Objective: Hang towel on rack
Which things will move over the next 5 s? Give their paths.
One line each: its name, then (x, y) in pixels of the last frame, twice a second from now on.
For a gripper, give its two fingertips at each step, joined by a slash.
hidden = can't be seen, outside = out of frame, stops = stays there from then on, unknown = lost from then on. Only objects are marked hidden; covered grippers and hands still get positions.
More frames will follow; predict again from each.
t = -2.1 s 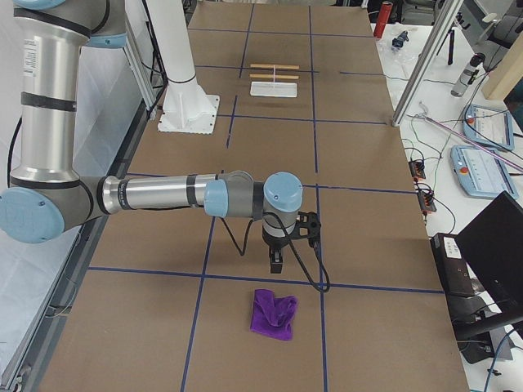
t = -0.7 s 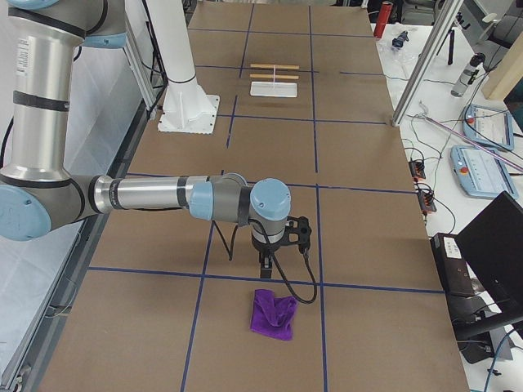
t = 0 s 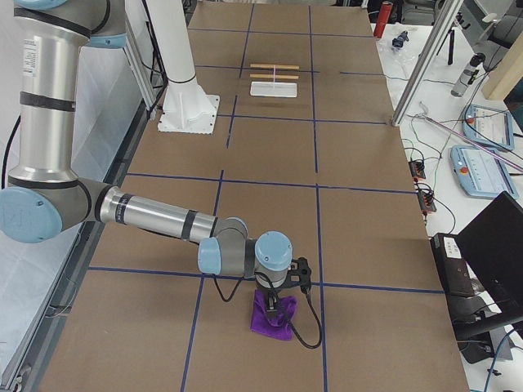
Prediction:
purple towel: (273, 314) (273, 314) (273, 314) (275, 299) (279, 266) (283, 233) (288, 188) (292, 134) (291, 113) (290, 92) (289, 74)
robot's left gripper: outside outside outside outside outside outside outside (313, 3)/(315, 5) (314, 21)/(320, 23) (303, 41)/(312, 43) (289, 55)/(302, 57)
robot's right gripper: (267, 280)/(269, 309) (276, 298)/(278, 323) (276, 304)/(278, 327) (274, 311)/(275, 329) (280, 311)/(280, 312) (288, 242)/(288, 243) (289, 151)/(289, 151) (293, 72)/(293, 73) (285, 49)/(285, 49) (285, 43)/(285, 43) (293, 34)/(293, 35)

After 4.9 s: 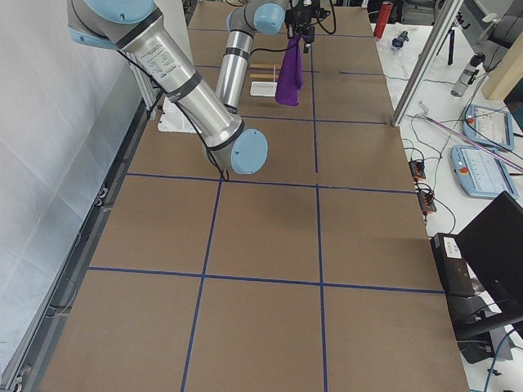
purple towel: (289, 74) (287, 70) (285, 65) (284, 63) (284, 65) (284, 66) (284, 71) (284, 76) stops
robot's left gripper: (292, 53)/(303, 55) (286, 62)/(299, 64) (287, 65)/(299, 67) (288, 68)/(300, 71) (291, 72)/(296, 73) (293, 71)/(293, 71) (297, 71)/(298, 71) (290, 66)/(291, 66) (283, 55)/(284, 56) (286, 48)/(287, 48) (287, 50)/(288, 50)
robot's right gripper: (292, 36)/(292, 36) (292, 28)/(292, 29) (289, 20)/(289, 20) (286, 13)/(286, 13) (285, 10)/(285, 11) (284, 20)/(284, 22) (282, 39)/(283, 59) (287, 53)/(288, 76) (290, 64)/(289, 86) (298, 80)/(295, 101) (302, 83)/(298, 105)

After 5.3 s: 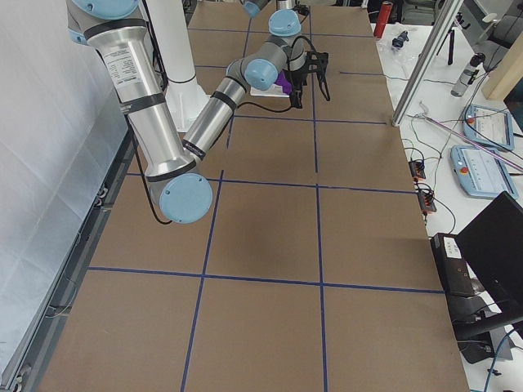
robot's left gripper: (286, 49)/(290, 52) (292, 41)/(296, 47) (310, 21)/(308, 28) outside/(311, 3) outside/(294, 3) outside/(292, 2) outside/(295, 1) stops
robot's right gripper: (304, 87)/(300, 108) (312, 112)/(308, 132) (312, 166)/(313, 187) (304, 222)/(311, 247) (292, 241)/(299, 268) (287, 248)/(293, 276) (283, 251)/(288, 281) stops

